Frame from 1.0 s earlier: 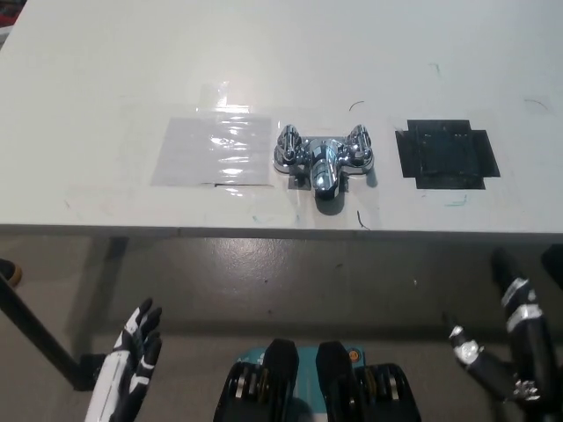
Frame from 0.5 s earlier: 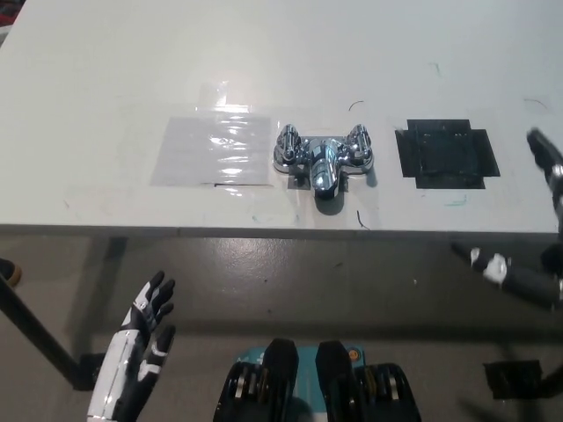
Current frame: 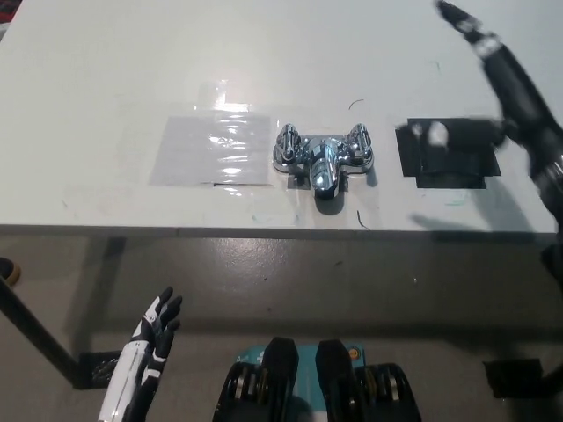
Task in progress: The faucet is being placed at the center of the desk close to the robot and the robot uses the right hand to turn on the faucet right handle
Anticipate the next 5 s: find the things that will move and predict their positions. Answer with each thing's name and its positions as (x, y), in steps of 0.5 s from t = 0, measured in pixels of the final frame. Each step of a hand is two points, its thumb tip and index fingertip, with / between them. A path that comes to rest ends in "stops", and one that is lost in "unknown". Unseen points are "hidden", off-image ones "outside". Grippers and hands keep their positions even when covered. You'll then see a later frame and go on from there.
chrome faucet lever handle: (361, 141) (361, 141) (361, 141) (361, 140) (362, 139) (364, 138) (366, 138) (371, 135) (375, 132) stops
left robot hand: (169, 331)/(170, 288) (185, 339)/(177, 296) (198, 345)/(184, 298) (202, 346)/(188, 298) (202, 344)/(188, 295) (200, 343)/(186, 294) (199, 340)/(186, 290) (201, 340)/(186, 289) (200, 339)/(187, 287) (201, 338)/(187, 287) (205, 338)/(186, 288)
right robot hand: (401, 129)/(439, 3) (353, 105)/(355, 10) (352, 112)/(350, 34) (346, 139)/(341, 69) (351, 145)/(342, 83) (356, 155)/(354, 97) (359, 156)/(363, 94) (372, 156)/(389, 93) (396, 155)/(418, 92) (464, 117)/(465, 81) (497, 48)/(531, 2)

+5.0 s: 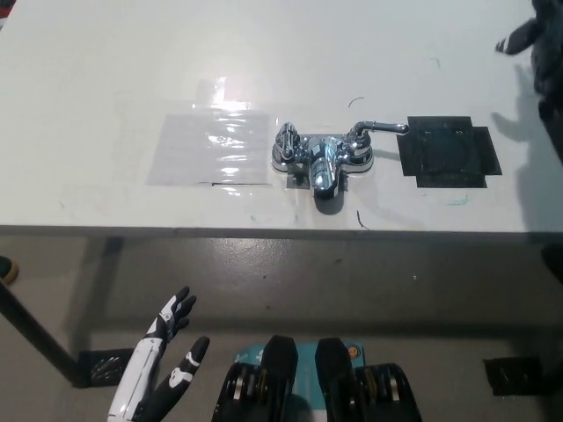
left robot hand: (205, 338)/(186, 288) (205, 320)/(191, 273) (207, 297)/(195, 251) (206, 271)/(194, 226) (199, 269)/(189, 225) (197, 294)/(184, 248) (195, 301)/(181, 257) (194, 308)/(179, 264) stops
right robot hand: (497, 48)/(531, 2) (460, 173)/(495, 84) (443, 255)/(486, 171) (413, 318)/(469, 210) (425, 309)/(482, 227) (442, 330)/(485, 270) (438, 337)/(486, 276) (441, 335)/(485, 276) (448, 331)/(486, 276) stops

